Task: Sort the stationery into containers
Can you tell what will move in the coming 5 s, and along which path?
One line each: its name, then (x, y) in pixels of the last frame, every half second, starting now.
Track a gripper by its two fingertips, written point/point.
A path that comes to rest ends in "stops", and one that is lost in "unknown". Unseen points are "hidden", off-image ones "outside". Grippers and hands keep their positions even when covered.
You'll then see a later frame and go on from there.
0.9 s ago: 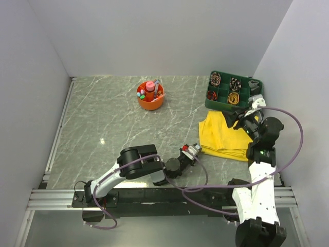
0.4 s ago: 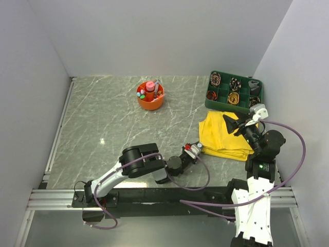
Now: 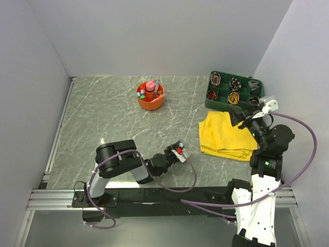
small blue glue stick with grey cap: (181, 145) (187, 96) (160, 54) hidden hidden hidden (160, 86) (160, 92) stops
robot's left gripper: (181, 141)/(184, 145) (186, 91)/(190, 94) (160, 50)/(164, 52) (164, 68)/(167, 71) (162, 77)/(165, 80) (161, 77)/(163, 80) (160, 77)/(163, 79) (164, 79)/(167, 82) (160, 79)/(165, 83) (156, 66)/(167, 75) (110, 49)/(130, 54)
robot's right gripper: (228, 105)/(238, 101) (226, 103)/(235, 101) (227, 95)/(236, 92) (225, 92)/(233, 90) (225, 91)/(233, 89) (226, 92)/(234, 90) (225, 95)/(234, 92) (225, 98)/(234, 95) (225, 99)/(234, 96) (225, 98)/(235, 95) (199, 92)/(215, 87)

